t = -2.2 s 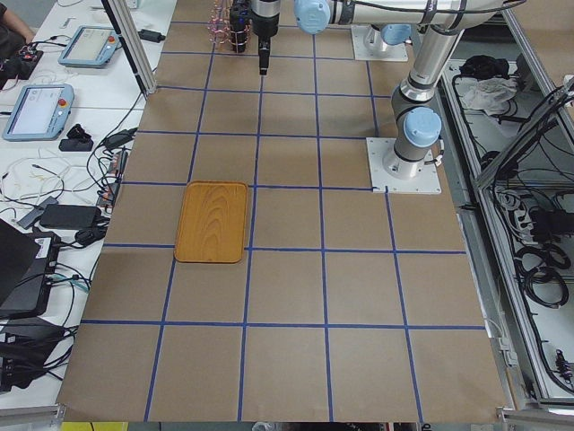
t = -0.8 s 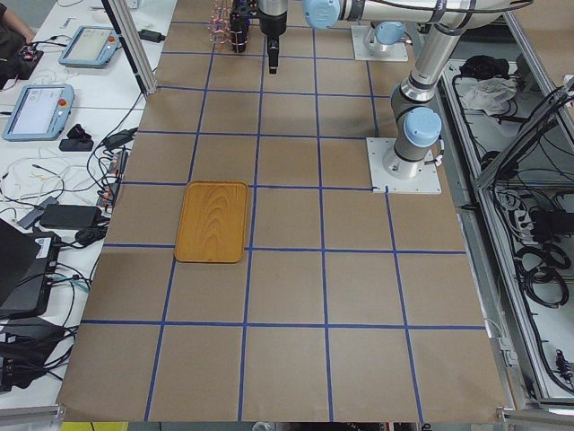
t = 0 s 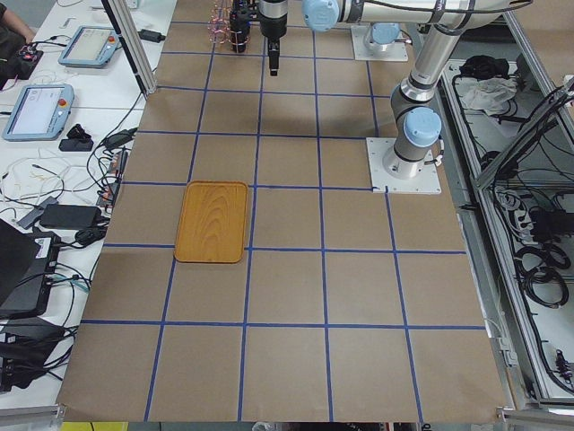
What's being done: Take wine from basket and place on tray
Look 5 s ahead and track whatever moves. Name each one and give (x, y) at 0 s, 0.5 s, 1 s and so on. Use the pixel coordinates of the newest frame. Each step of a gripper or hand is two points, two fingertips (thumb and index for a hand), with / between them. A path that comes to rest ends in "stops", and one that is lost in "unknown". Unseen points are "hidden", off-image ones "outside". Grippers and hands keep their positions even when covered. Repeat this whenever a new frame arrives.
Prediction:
dark wine bottle: (239, 20) (239, 20) (239, 20) (239, 20) (239, 20) hidden hidden hidden (258, 67) (261, 74) (264, 82)
robot's left gripper: (274, 76)/(274, 57) (275, 77)/(274, 58) (275, 77)/(275, 58) (275, 77)/(274, 58) (274, 79)/(273, 61) (272, 84)/(270, 66) (270, 91)/(266, 72) (269, 99)/(264, 80) (267, 107)/(264, 87) stops
robot's right gripper: outside outside outside outside outside outside outside (257, 18)/(259, 14) (260, 45)/(264, 41) (266, 55)/(270, 51) (268, 60)/(272, 55)

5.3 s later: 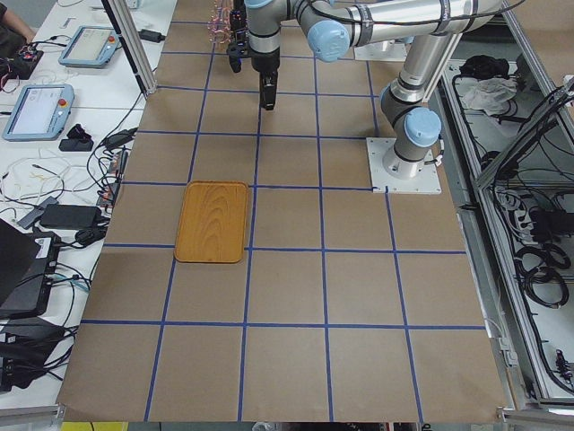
person's hand: outside outside outside outside outside outside outside outside (73, 1)/(81, 3) (81, 3)/(91, 6) (89, 6)/(101, 8)
robot's left gripper: (270, 109)/(266, 89) (272, 109)/(269, 89) (269, 110)/(266, 90) (265, 101)/(263, 81) (265, 78)/(265, 60) (265, 63)/(268, 47) (263, 61)/(266, 45) (260, 67)/(265, 52) (261, 69)/(265, 56) (263, 69)/(265, 63) (264, 69)/(265, 64)
robot's right gripper: (268, 60)/(273, 56) (266, 61)/(273, 53) (261, 51)/(270, 39) (255, 15)/(261, 3) outside outside stops

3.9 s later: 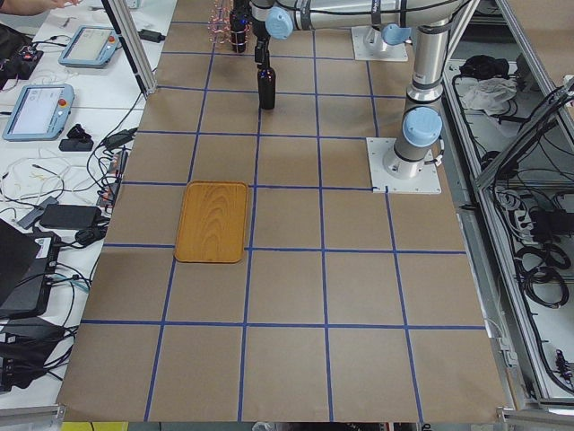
dark wine bottle: (266, 86) (267, 86) (267, 86) (264, 86) (253, 93) (234, 113) (224, 139) (215, 162) (212, 177) (209, 191) (207, 199)
person's hand: (72, 1)/(79, 3) (80, 3)/(89, 5) (87, 5)/(99, 8) (91, 6)/(104, 9) (91, 6)/(105, 9) (91, 6)/(105, 9) (91, 6)/(105, 9) (91, 6)/(105, 9) outside outside outside
robot's left gripper: (261, 69)/(265, 56) (263, 69)/(265, 62) (264, 69)/(266, 64) (263, 68)/(264, 63) (245, 71)/(247, 66) (228, 95)/(230, 89) (215, 123)/(217, 116) (209, 147)/(212, 139) (203, 167)/(206, 159) (201, 182)/(204, 175) (200, 187)/(203, 179)

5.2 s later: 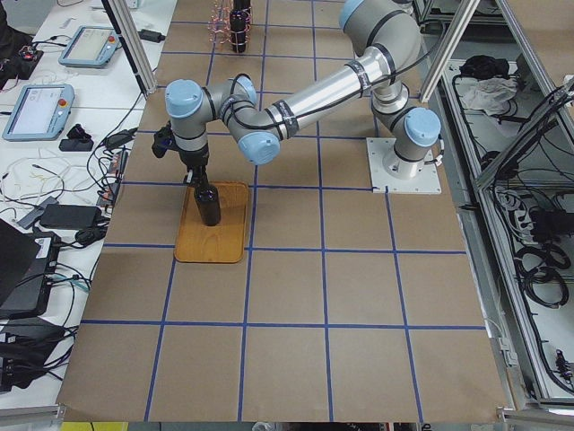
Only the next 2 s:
robot's left gripper: (200, 187)/(203, 179) (201, 181)/(209, 160) (228, 145)/(233, 122) (244, 91)/(246, 71) (259, 71)/(261, 52)

